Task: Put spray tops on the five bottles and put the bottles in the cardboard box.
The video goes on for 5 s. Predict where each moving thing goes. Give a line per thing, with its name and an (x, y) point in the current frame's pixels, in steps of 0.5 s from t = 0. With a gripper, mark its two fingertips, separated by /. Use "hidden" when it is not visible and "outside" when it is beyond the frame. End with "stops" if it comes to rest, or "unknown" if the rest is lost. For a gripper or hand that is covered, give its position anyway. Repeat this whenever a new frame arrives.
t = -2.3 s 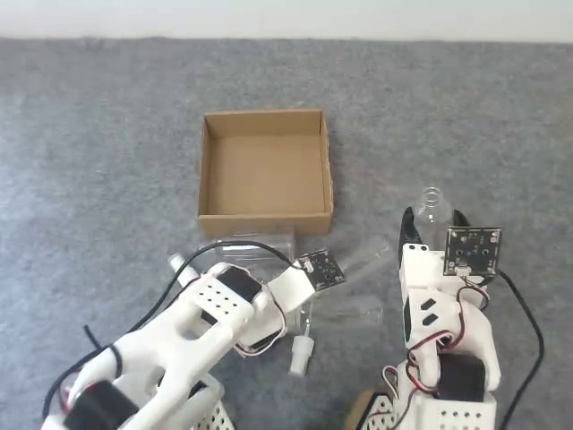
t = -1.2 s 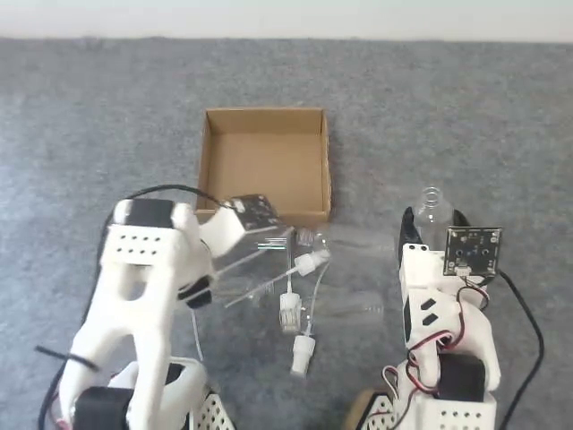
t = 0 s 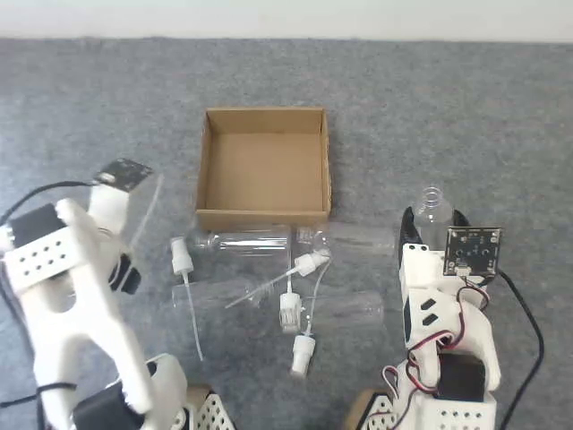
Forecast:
white spray top with tube: (128, 249) (94, 231) (71, 220) (69, 211) (73, 203) (78, 199) stops
left gripper: (105, 272)/(118, 279) (92, 263)/(107, 261) (86, 249)/(98, 239) (85, 232)/(94, 220) (88, 221)/(96, 207) (86, 219)/(98, 194) (68, 226)/(85, 187) (39, 229)/(61, 192) (32, 215)/(55, 181) (33, 196)/(58, 168) (40, 191)/(66, 171)

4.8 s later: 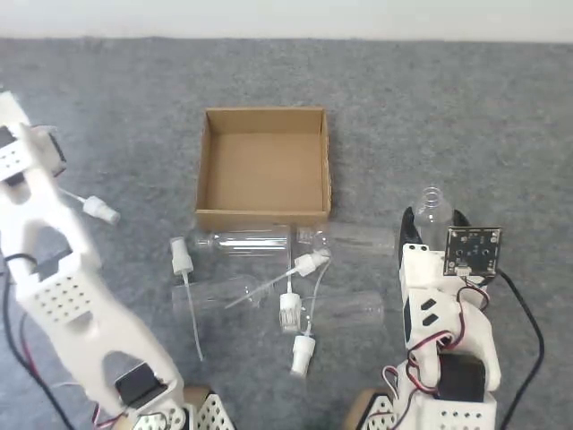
white spray top with tube: (80, 197) (78, 205) (79, 218) (82, 233) (82, 237) stops
left gripper: (38, 189)/(63, 165) (45, 195)/(72, 180) (45, 204)/(73, 197) (41, 216)/(69, 217) (35, 214)/(63, 219) (29, 209)/(57, 217) (25, 205)/(54, 215) (27, 202)/(54, 213) (34, 198)/(60, 213) (49, 201)/(75, 221) (60, 203)/(86, 226)

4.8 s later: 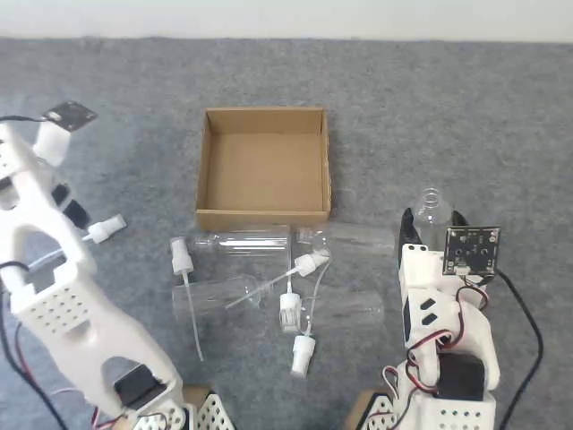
white spray top with tube: (82, 239) (82, 238) (82, 237) (82, 237) (82, 237) (84, 237) (75, 229) (49, 205) (24, 180) (30, 164) (60, 159)
clear plastic bottle: (433, 228) (433, 228) (433, 228) (433, 228) (433, 228) (433, 228) (432, 228) (415, 230) (385, 232) (369, 218) (356, 207)
left gripper: (58, 202)/(84, 226) (63, 203)/(88, 226) (68, 205)/(91, 226) (71, 205)/(93, 227) (73, 205)/(96, 228) (86, 213)/(104, 235) (85, 209)/(98, 230) (63, 188)/(74, 208) (40, 166)/(54, 181) (39, 145)/(57, 151) (56, 128)/(77, 126)
right gripper: (408, 208)/(453, 211) (408, 208)/(453, 211) (408, 208)/(453, 211) (408, 208)/(453, 211) (408, 208)/(453, 211) (408, 208)/(453, 211) (408, 208)/(452, 211) (388, 211)/(433, 209) (355, 218)/(400, 208) (338, 205)/(383, 192) (321, 194)/(368, 176)

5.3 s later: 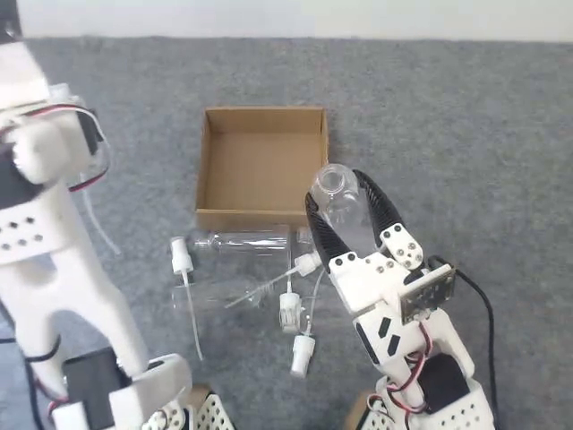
white spray top with tube: (80, 158) (117, 165) (145, 167) (166, 164) (169, 169) (200, 180) (234, 211) (260, 240) stops
clear plastic bottle: (345, 207) (333, 213) (315, 226) (291, 244) (282, 256) stops
left gripper: (68, 120)/(90, 114) (97, 133)/(126, 121) (120, 140)/(151, 126) (139, 143)/(170, 128) (140, 149)/(173, 134) (175, 158)/(209, 149) (209, 176)/(252, 177) (231, 190)/(285, 202) (189, 176)/(252, 183) (168, 175)/(227, 173) (175, 182)/(230, 180)
right gripper: (307, 193)/(354, 169) (297, 200)/(342, 179) (280, 219)/(322, 195) (258, 244)/(298, 216) (249, 258)/(286, 228) stops

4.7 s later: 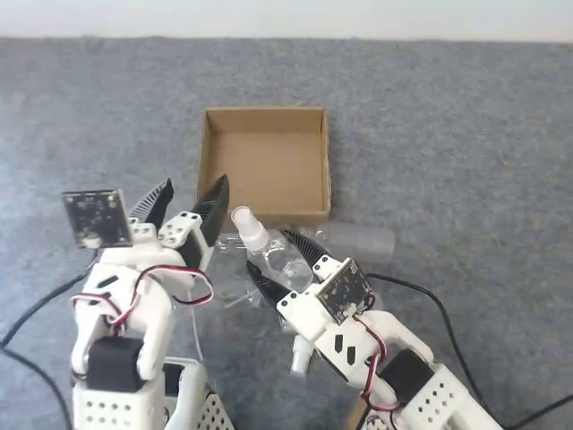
white spray top with tube: (260, 241) (264, 243) (269, 244) (273, 246) (273, 247) (273, 247) (273, 247) (273, 247) (273, 247) (280, 242) (282, 241)
clear plastic bottle: (281, 258) (280, 256) (279, 255) (278, 253) (277, 251) (277, 250) (277, 250) (277, 250) (277, 250) (286, 246) (288, 245)
left gripper: (169, 177)/(226, 174) (178, 185)/(233, 185) (188, 193)/(241, 196) (195, 200)/(247, 205) (192, 203)/(244, 207) (152, 192)/(205, 188) (129, 179)/(182, 170) (136, 176)/(185, 168) (153, 180)/(197, 175) (163, 185)/(206, 183) (137, 182)/(179, 175)
right gripper: (247, 261)/(282, 230) (249, 259)/(284, 229) (250, 258)/(285, 228) (252, 257)/(287, 227) (253, 256)/(288, 226) (253, 255)/(288, 226) (253, 255)/(288, 226) (253, 255)/(288, 226) (253, 255)/(288, 226) (261, 250)/(296, 221) (262, 248)/(298, 220)

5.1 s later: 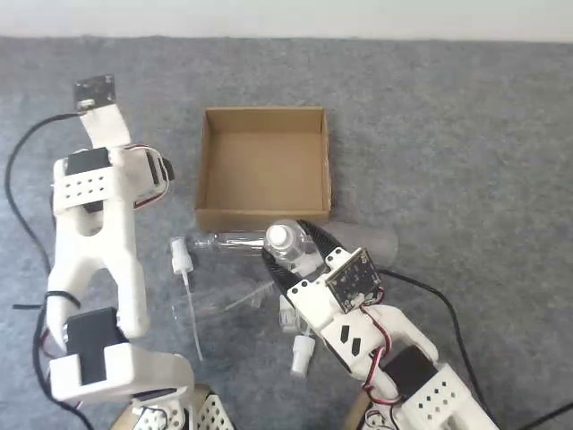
white spray top with tube: (282, 241) (290, 237) (297, 234) (300, 232) (309, 223) (310, 197) (287, 152) (254, 122) (232, 103) (225, 100) (224, 99)
clear plastic bottle: (288, 245) (297, 244) (305, 243) (308, 241) (315, 232) (313, 205) (293, 162) (263, 137) (241, 122) (235, 121) (233, 120)
cardboard box: (264, 170) (275, 168) (286, 165) (286, 165) (286, 165) (286, 165) (286, 165) (286, 165) (285, 165) stops
left gripper: (130, 181)/(172, 172) (154, 186)/(196, 183) (178, 191)/(220, 193) (149, 192)/(192, 187) (127, 196)/(170, 189) (118, 207)/(160, 198) (109, 217)/(149, 203) stops
right gripper: (262, 248)/(298, 220) (269, 243)/(305, 216) (275, 237)/(312, 212) (279, 236)/(316, 211) (289, 228)/(329, 205) (286, 200)/(329, 175) (263, 159)/(308, 134) (237, 134)/(278, 113) (216, 115)/(255, 97) (209, 111)/(247, 94) (210, 112)/(248, 96)

